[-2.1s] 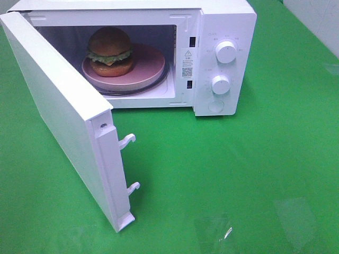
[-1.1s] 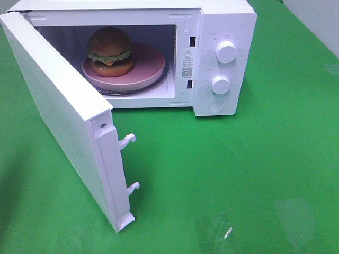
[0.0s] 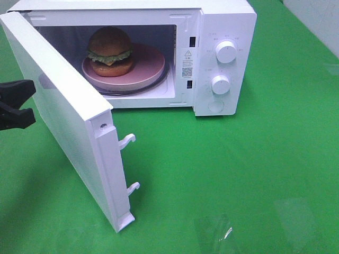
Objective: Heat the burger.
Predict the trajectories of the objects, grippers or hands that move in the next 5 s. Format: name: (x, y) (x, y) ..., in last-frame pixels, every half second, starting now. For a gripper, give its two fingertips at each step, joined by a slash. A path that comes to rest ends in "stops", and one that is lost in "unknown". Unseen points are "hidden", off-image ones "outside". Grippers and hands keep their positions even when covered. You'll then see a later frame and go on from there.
white microwave door: (67, 114) (89, 103) (108, 83) (111, 72) (111, 68) stops
left gripper: (32, 83)/(34, 88) (61, 89)/(64, 94) (93, 70)/(95, 75) (113, 60)/(115, 65) (141, 62)/(142, 67) (162, 60)/(164, 64) (167, 70)/(169, 74) (119, 113)/(119, 119) (41, 132)/(39, 140) outside outside

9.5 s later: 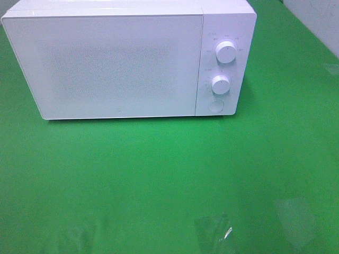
right gripper: outside outside outside outside (279, 67)/(320, 74) (235, 86)/(273, 90) (214, 86)/(252, 89) (200, 84)/(240, 86) (201, 83)/(237, 84) (203, 82)/(239, 83) (206, 83)/(236, 84)

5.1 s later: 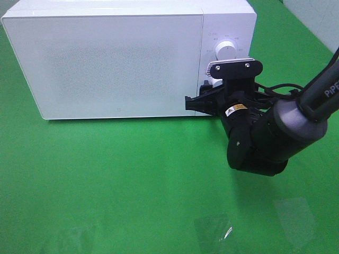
right gripper: (207, 84)/(235, 84) (211, 84)/(230, 85) (215, 80)/(226, 89) (219, 76)/(221, 93) (220, 76)/(220, 94) (216, 74)/(217, 92) (208, 70)/(212, 88) (201, 67)/(207, 84) (198, 70)/(197, 91) (195, 94)/(196, 102) (242, 125)/(245, 135)

